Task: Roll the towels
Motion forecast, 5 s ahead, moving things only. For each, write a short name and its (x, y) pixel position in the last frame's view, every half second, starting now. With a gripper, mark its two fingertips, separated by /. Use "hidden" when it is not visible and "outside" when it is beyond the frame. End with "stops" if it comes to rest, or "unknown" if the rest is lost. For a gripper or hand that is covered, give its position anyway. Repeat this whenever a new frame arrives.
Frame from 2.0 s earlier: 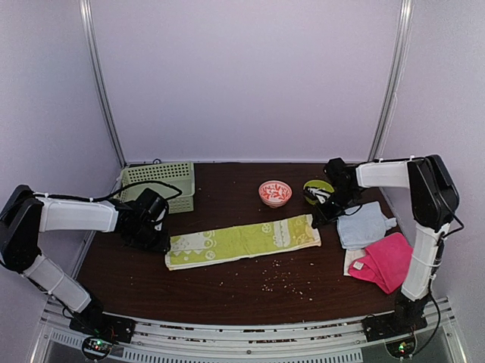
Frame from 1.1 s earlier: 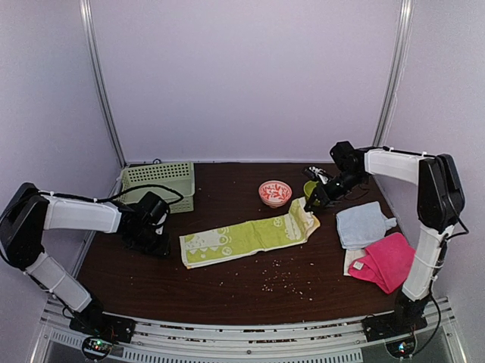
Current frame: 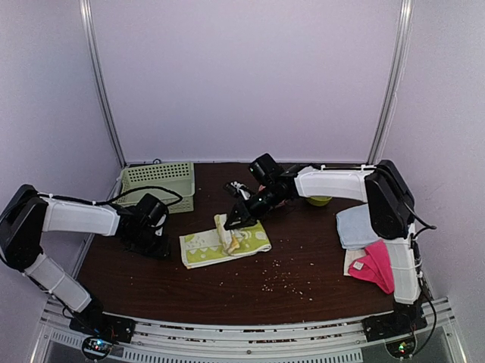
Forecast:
green patterned towel: (226, 243) (223, 244) (221, 245) (220, 246) (219, 246) (219, 245) (220, 248) (222, 254) (227, 253) (237, 252) (239, 253)
robot's left gripper: (161, 253)/(171, 254) (168, 252)/(176, 252) (172, 251)/(180, 251) (172, 250)/(180, 251) (163, 249)/(170, 249) (186, 248)/(187, 248) (189, 234)/(190, 235) (191, 217)/(199, 218) (206, 234)/(206, 234) (238, 226)/(243, 227) (225, 245)/(234, 250)
robot's right gripper: (226, 227)/(227, 227) (208, 233)/(209, 233) (199, 237)/(200, 237) (191, 245)/(197, 248) (204, 229)/(210, 231) (240, 224)/(245, 223) (253, 247)/(257, 244) (266, 251)/(267, 247) (297, 199)/(305, 189) (307, 189)/(324, 176) (300, 205)/(316, 190)

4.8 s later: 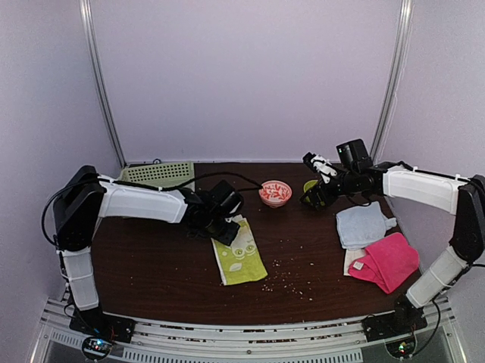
green patterned towel: (239, 253) (239, 253) (239, 251) (240, 251) (242, 252) (244, 255) (245, 257) stops
robot's left gripper: (223, 232)/(235, 237) (225, 256)/(231, 260) (234, 260)/(246, 271) (244, 277)/(253, 289) (251, 283)/(251, 283) (252, 287)/(252, 287) (253, 293)/(253, 293) (253, 294)/(253, 294) (251, 290)/(252, 291) (214, 251)/(224, 260) (242, 272)/(248, 286)
robot's right gripper: (301, 200)/(320, 183) (298, 214)/(310, 201) (297, 216)/(307, 203) (296, 220)/(305, 209) (297, 225)/(301, 211) (297, 275)/(292, 257) (278, 294)/(270, 273) (265, 298)/(260, 281) (261, 292)/(260, 290) (258, 289)/(257, 288) (257, 287)/(257, 287)

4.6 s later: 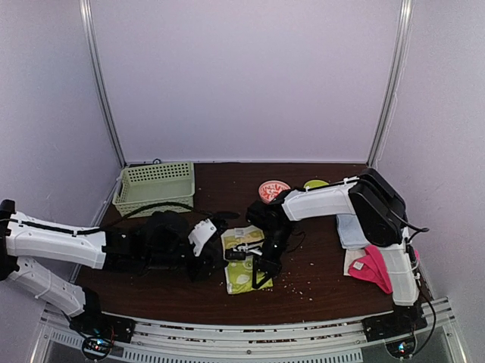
robot's left gripper: (219, 254)/(227, 264) (243, 280)/(247, 292) (248, 280)/(251, 290) (248, 282)/(249, 287) (248, 281)/(248, 281) (253, 280)/(253, 280) (257, 282)/(257, 282) (258, 282)/(258, 282) (258, 282)/(258, 282) (229, 272)/(234, 277) (221, 223)/(228, 237)
robot's right gripper: (256, 287)/(256, 286) (257, 288)/(257, 287) (257, 288)/(257, 287) (257, 288)/(257, 287) (264, 252)/(263, 248) (295, 189)/(294, 181) (287, 275)/(282, 264) (276, 287)/(272, 272) (269, 285)/(265, 274) (264, 281)/(263, 278) (264, 280)/(264, 279)

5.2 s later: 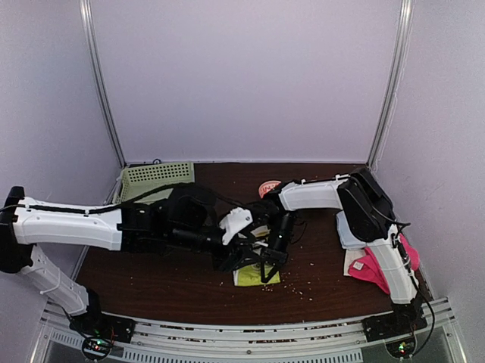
green patterned towel: (254, 258) (256, 260) (257, 260) (257, 261) (256, 264) (257, 268) (256, 269) (254, 268) (252, 268) stops
robot's left gripper: (255, 241)/(261, 259) (255, 272)/(256, 287) (256, 284)/(256, 285) (257, 286)/(257, 287) (257, 293)/(258, 294) (261, 295)/(261, 296) (260, 294)/(260, 294) (260, 294)/(260, 294) (256, 291)/(259, 293) (214, 224)/(224, 233) (254, 265)/(258, 281)
robot's right gripper: (266, 282)/(266, 282) (268, 285)/(269, 284) (269, 285)/(269, 283) (273, 251)/(276, 247) (265, 257)/(268, 252) (276, 186)/(279, 179) (291, 292)/(282, 276) (272, 300)/(266, 281) (268, 293)/(266, 289) (261, 290)/(260, 287) (261, 287)/(261, 287)

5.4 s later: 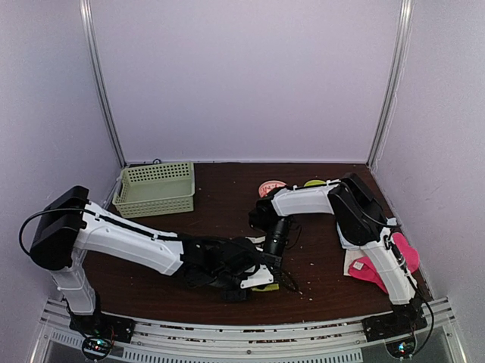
green patterned towel: (252, 266) (253, 266) (255, 266) (257, 267) (256, 269) (256, 272) (257, 272) (256, 272) (254, 277) (252, 282) (253, 278)
robot's left gripper: (250, 277)/(251, 292) (252, 284)/(252, 289) (254, 287)/(254, 289) (259, 288)/(259, 290) (257, 291)/(258, 293) (256, 287)/(257, 288) (259, 288)/(260, 289) (259, 288)/(259, 289) (254, 285)/(257, 289) (210, 229)/(222, 238) (252, 243)/(260, 264)
robot's right gripper: (262, 289)/(262, 288) (262, 289)/(263, 288) (269, 256)/(269, 252) (265, 261)/(266, 258) (283, 209)/(286, 204) (303, 204)/(300, 184) (290, 298)/(283, 281) (276, 291)/(270, 274) (269, 285)/(267, 281) (269, 295)/(268, 292) (267, 289)/(267, 287)

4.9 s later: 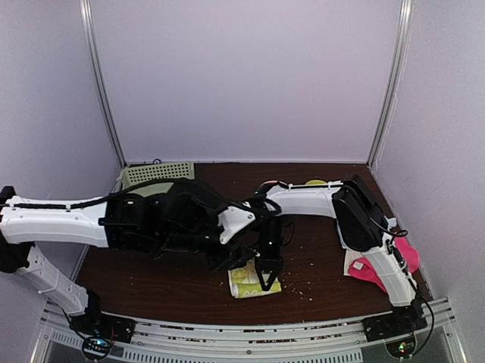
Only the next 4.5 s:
robot's left gripper: (245, 233)/(254, 254) (248, 281)/(250, 301) (251, 290)/(251, 295) (253, 292)/(253, 295) (253, 287)/(253, 289) (254, 286)/(255, 287) (255, 286)/(256, 287) (256, 287)/(257, 288) (254, 284)/(256, 287) (218, 240)/(226, 248)
robot's right gripper: (267, 289)/(267, 287) (267, 289)/(267, 287) (267, 290)/(267, 288) (269, 261)/(268, 254) (276, 205)/(278, 200) (297, 201)/(292, 183) (284, 298)/(277, 282) (270, 289)/(265, 272) (267, 285)/(266, 280) (260, 294)/(259, 290)

